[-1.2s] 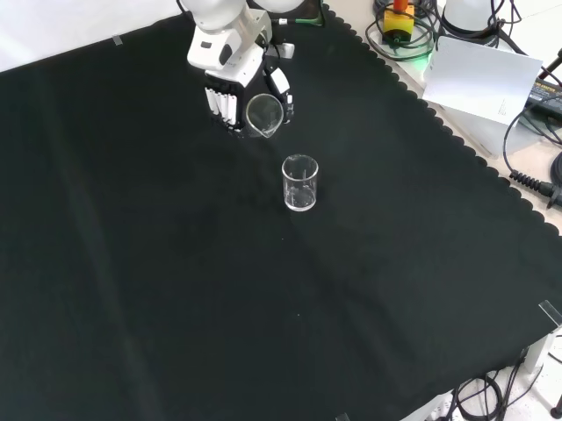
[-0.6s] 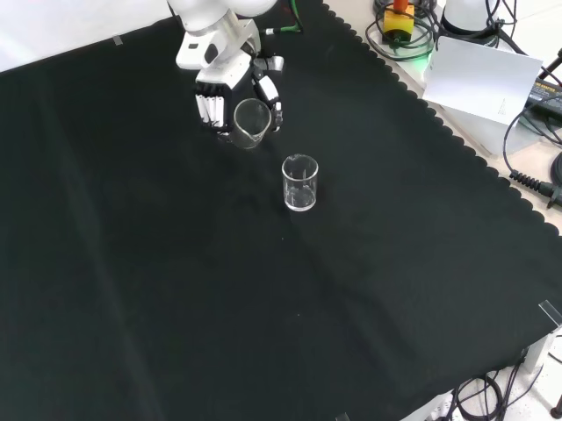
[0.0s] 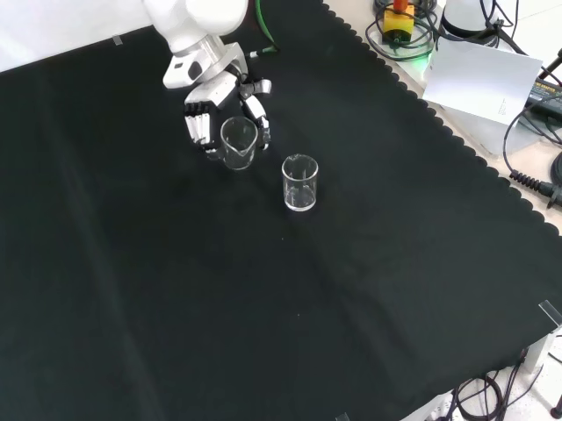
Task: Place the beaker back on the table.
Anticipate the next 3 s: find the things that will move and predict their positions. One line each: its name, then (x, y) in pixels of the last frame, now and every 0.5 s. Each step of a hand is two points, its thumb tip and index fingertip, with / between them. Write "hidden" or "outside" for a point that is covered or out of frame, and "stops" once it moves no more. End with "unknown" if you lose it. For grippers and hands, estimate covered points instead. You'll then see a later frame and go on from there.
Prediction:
clear glass beaker with spout: (238, 143) (233, 161) (228, 173) (227, 177) (226, 178) (223, 178) (220, 179)
five-fingered robot hand: (264, 146)/(218, 157) (258, 164)/(212, 175) (254, 175)/(209, 187) (252, 179)/(207, 190) (250, 180)/(206, 191) (248, 177)/(202, 191) (247, 174)/(198, 189)

